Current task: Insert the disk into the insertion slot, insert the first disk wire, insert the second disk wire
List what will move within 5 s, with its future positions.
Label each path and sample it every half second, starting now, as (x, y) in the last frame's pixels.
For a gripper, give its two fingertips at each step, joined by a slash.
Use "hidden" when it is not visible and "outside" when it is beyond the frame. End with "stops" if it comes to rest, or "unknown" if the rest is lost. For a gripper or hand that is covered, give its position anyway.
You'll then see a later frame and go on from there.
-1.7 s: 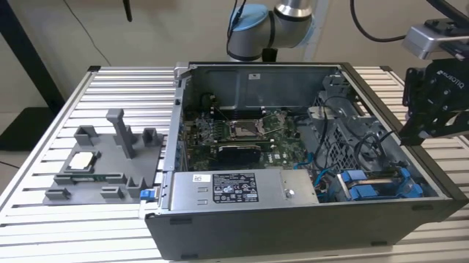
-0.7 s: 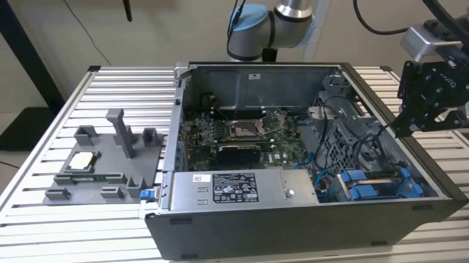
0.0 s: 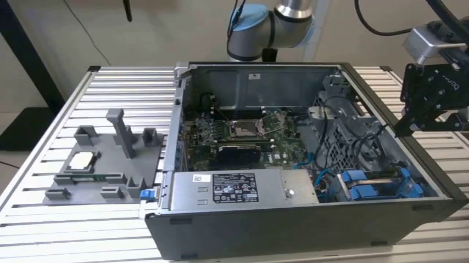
black disk cable with connector: (376, 135) (376, 135) (376, 135) (376, 135) (376, 134) (375, 133) (372, 134) (369, 135) (367, 136) stops
gripper: (401, 130)/(402, 133) (401, 131)/(403, 134) (401, 131)/(403, 134) (401, 131)/(403, 133) (401, 129)/(403, 132) (400, 128)/(402, 131) (395, 129)/(397, 132) (388, 130)/(390, 133) (385, 131)/(386, 134) stops

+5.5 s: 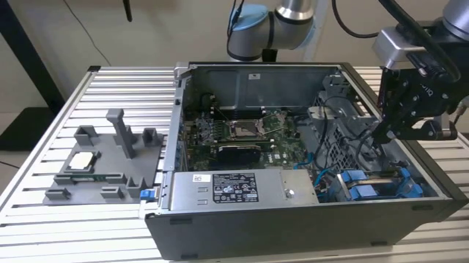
gripper: (379, 137)/(381, 140) (378, 143)/(380, 146) (379, 149)/(381, 152) (379, 149)/(381, 152) (379, 150)/(380, 153) (377, 155)/(379, 158) (377, 155)/(379, 158) (377, 155)/(379, 159) (376, 157)/(378, 160) (374, 160)/(376, 163) (375, 162)/(377, 165)

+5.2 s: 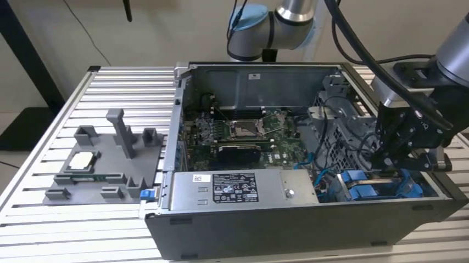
gripper: (377, 162)/(379, 165) (378, 163)/(379, 167) (379, 164)/(381, 168) (379, 165)/(381, 169) (378, 168)/(380, 171) (378, 165)/(380, 170) (382, 156)/(386, 164) (383, 154)/(387, 161) (381, 148)/(385, 155) (378, 144)/(382, 152) (382, 150)/(383, 153)

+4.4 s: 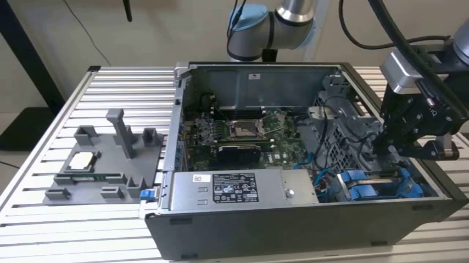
gripper: (379, 145)/(382, 152) (381, 149)/(383, 152) (383, 152)/(384, 155) (383, 153)/(384, 156) (389, 155)/(390, 158) (388, 156)/(390, 159) (389, 158)/(390, 161) (389, 160)/(390, 163) (386, 159)/(387, 162) (383, 160)/(384, 163) (382, 163)/(384, 166)

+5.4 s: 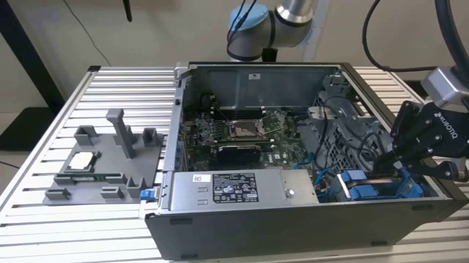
gripper: (383, 164)/(384, 167) (383, 165)/(384, 168) (383, 165)/(384, 168) (383, 165)/(384, 168) (384, 166)/(386, 169) (383, 168)/(384, 171) (381, 165)/(384, 172) (386, 158)/(389, 165) (389, 153)/(392, 160) (395, 145)/(398, 152) (394, 143)/(397, 150)

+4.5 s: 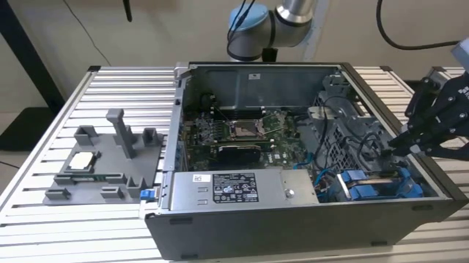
gripper: (395, 145)/(398, 152) (394, 143)/(397, 150) (389, 143)/(392, 151) (391, 144)/(394, 151) (393, 140)/(397, 148) (394, 139)/(398, 147) (392, 139)/(396, 147) (391, 140)/(394, 147) (386, 141)/(390, 149) (383, 142)/(387, 149) (384, 144)/(387, 151)

